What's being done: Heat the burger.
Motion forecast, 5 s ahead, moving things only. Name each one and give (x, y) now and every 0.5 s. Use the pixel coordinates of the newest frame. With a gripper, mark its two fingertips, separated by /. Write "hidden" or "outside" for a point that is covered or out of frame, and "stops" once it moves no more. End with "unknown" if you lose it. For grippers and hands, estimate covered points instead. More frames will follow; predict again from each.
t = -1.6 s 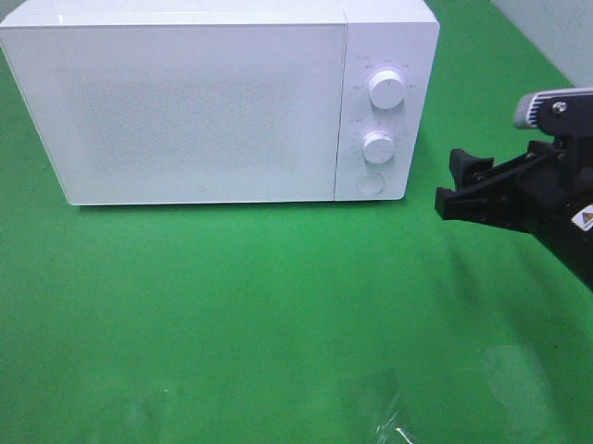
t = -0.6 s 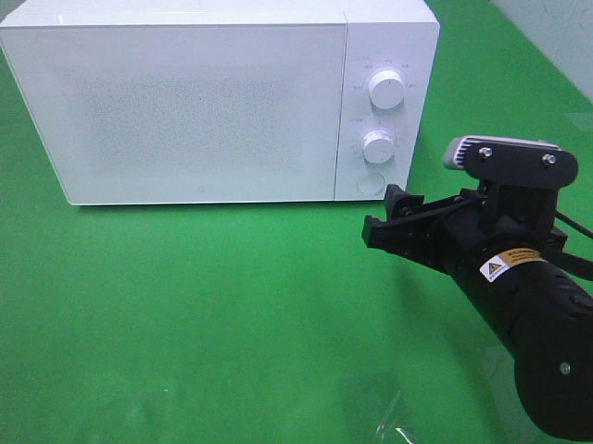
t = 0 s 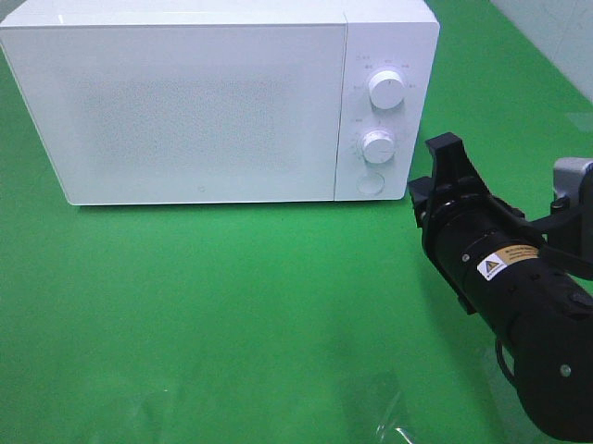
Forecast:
white microwave door: (188, 113) (188, 113) (188, 113) (188, 113) (188, 113) (188, 113) (188, 113) (176, 137) (132, 186) (79, 218) (57, 227)
right gripper: (412, 184)/(414, 190) (395, 192)/(397, 198) (376, 197)/(377, 203) (376, 190)/(377, 196) (371, 183)/(372, 189) (368, 180)/(369, 185) (366, 178)/(367, 184) (364, 178)/(365, 184) (363, 179)/(364, 185) (365, 181)/(366, 187) (364, 188)/(365, 194)

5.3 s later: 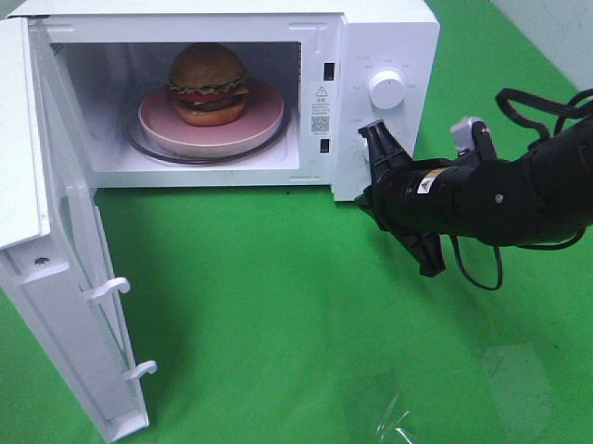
right gripper: (358, 196)/(359, 202) (368, 220)/(372, 224) (386, 240)/(394, 248) (403, 229)/(418, 255) (420, 218)/(441, 263) (391, 203)/(426, 270) (346, 165)/(380, 237) (291, 136)/(322, 199) (250, 126)/(272, 182) (235, 124)/(250, 176) (232, 123)/(246, 170)

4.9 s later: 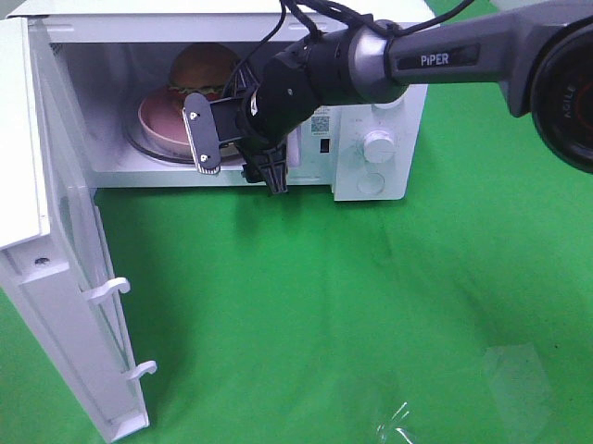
pink plate: (211, 117) (211, 117) (221, 118) (209, 128) (217, 137) (217, 140) (227, 157) (249, 164) (302, 183) (383, 199) (481, 213)
burger: (208, 84) (208, 84) (221, 85) (208, 92) (215, 100) (213, 98) (219, 116) (246, 115) (297, 128) (372, 135) (451, 147)
right gripper: (232, 122)/(246, 171) (231, 130)/(241, 159) (232, 139)/(235, 151) (222, 148)/(226, 159) (233, 157)/(237, 168) (246, 159)/(249, 170) (267, 177)/(271, 188) (295, 184)/(299, 196) (350, 219)/(355, 234) (427, 257)/(435, 278) (507, 280)/(515, 305)

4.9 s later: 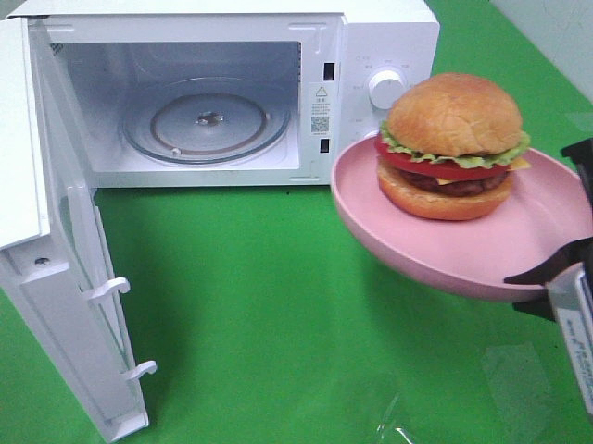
pink plate: (468, 215) (533, 209) hidden hidden hidden hidden hidden (579, 319) stops
right gripper: (507, 280)/(515, 305) outside outside outside outside (584, 319)/(579, 333) (580, 323)/(575, 336) (580, 322)/(564, 349) (587, 314)/(567, 351) (591, 310)/(574, 350) outside

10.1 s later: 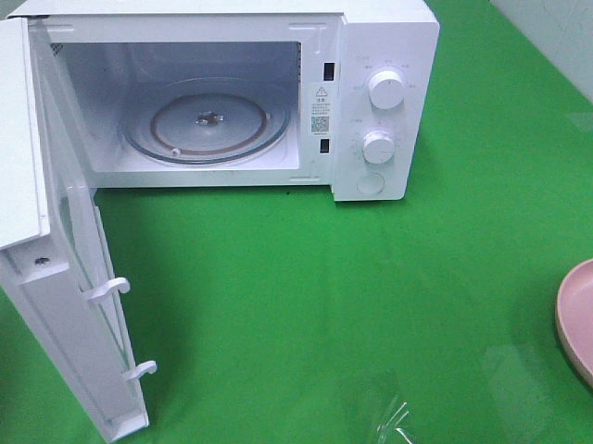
white microwave door: (57, 227) (57, 227) (57, 227) (106, 209) (164, 162) (184, 130) (188, 117) stops
left gripper: outside outside outside (52, 167)/(54, 174) (114, 130)/(117, 136) (180, 112)/(183, 117) (234, 100)/(237, 103) (254, 104)/(258, 107) (238, 100)/(243, 104) (227, 244)/(231, 248) (116, 258)/(121, 262)

